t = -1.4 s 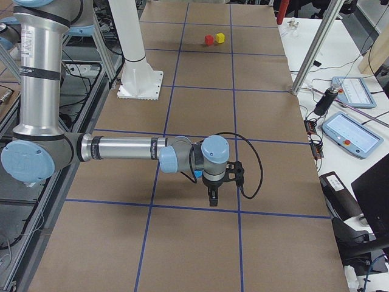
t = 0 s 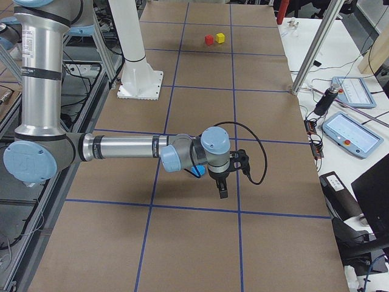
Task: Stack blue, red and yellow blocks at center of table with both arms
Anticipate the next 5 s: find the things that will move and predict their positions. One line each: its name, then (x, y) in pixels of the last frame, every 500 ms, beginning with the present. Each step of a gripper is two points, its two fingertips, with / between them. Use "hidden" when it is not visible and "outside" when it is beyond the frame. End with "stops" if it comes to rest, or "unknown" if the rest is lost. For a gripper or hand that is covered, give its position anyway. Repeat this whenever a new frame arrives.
blue block: (198, 171) (198, 171) (198, 171) (198, 171) (198, 171) (205, 160) (213, 147) (221, 135) (223, 118) (223, 101) (222, 83)
robot's right gripper: (219, 174)/(223, 194) (219, 167)/(226, 187) (208, 153)/(218, 169) (196, 155)/(205, 170) (192, 160)/(200, 175) (190, 165)/(198, 179) (197, 162)/(202, 170) (214, 138)/(218, 145) (219, 106)/(222, 112) (221, 84)/(222, 89) (219, 82)/(219, 87)

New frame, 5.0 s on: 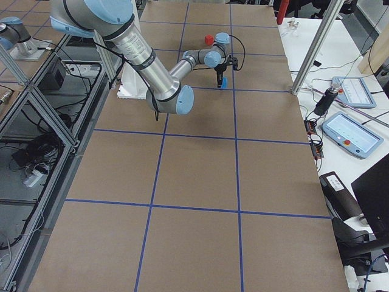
robot's left gripper: outside outside outside outside (231, 7)/(227, 11) (225, 22)/(222, 27) (217, 32)/(216, 38) (213, 35)/(213, 41) (210, 36)/(211, 42) (209, 38)/(211, 44) (209, 41)/(211, 47)
robot's right gripper: (219, 82)/(219, 87) (218, 84)/(219, 90) (223, 78)/(225, 88) (246, 81)/(250, 92) (266, 106)/(275, 119) (261, 137)/(272, 152) (257, 145)/(269, 160) (257, 146)/(268, 161) stops

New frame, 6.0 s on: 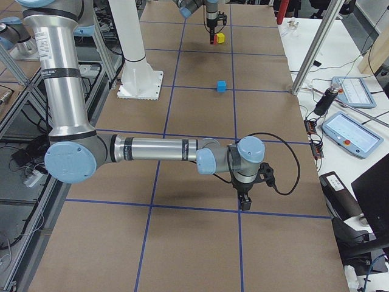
red block: (213, 39) (217, 51) (222, 64) (225, 75) (225, 79) (223, 80) stops
robot's left gripper: (213, 43)/(213, 47) (220, 53)/(219, 58) (225, 67)/(225, 72) (226, 77)/(225, 82) (225, 80)/(224, 85) (222, 81)/(222, 86) (222, 81)/(221, 86) (221, 81)/(222, 86) (221, 80)/(222, 87) (223, 77)/(223, 84) (225, 56)/(224, 63)
robot's right gripper: (236, 188)/(242, 207) (228, 199)/(234, 220) stops

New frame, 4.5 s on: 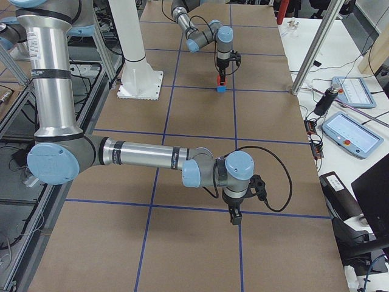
yellow block: hidden (220, 38) (220, 38) (220, 38) (220, 38) (220, 38) (220, 38) (220, 38) (220, 38) (222, 43) (225, 50)
robot's left gripper: (223, 78)/(223, 85) (225, 58)/(224, 65) (226, 36)/(222, 43) (226, 26)/(219, 32) (227, 29)/(218, 34) (228, 32)/(219, 37) (226, 38)/(217, 42) (226, 40)/(217, 44) (224, 42)/(219, 44) (226, 44)/(223, 46) (231, 50)/(230, 53)

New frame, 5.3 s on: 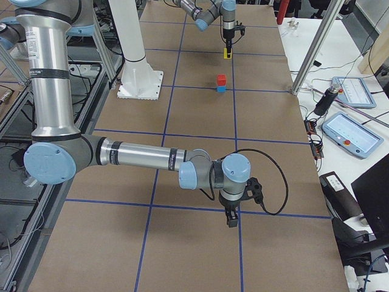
yellow block: (227, 54) (225, 60) (223, 66) (222, 71) stops
robot's left gripper: (229, 56)/(229, 60) (223, 63)/(224, 67) (223, 70)/(224, 75) (223, 72)/(225, 77) stops

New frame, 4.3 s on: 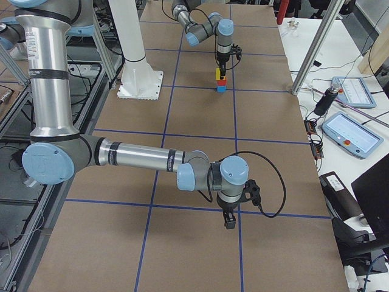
robot's left gripper: (222, 75)/(223, 80) (223, 75)/(223, 80) (223, 74)/(223, 80) (223, 71)/(223, 80) (223, 55)/(222, 62) (225, 22)/(221, 29) outside/(223, 7) outside/(213, 4) stops

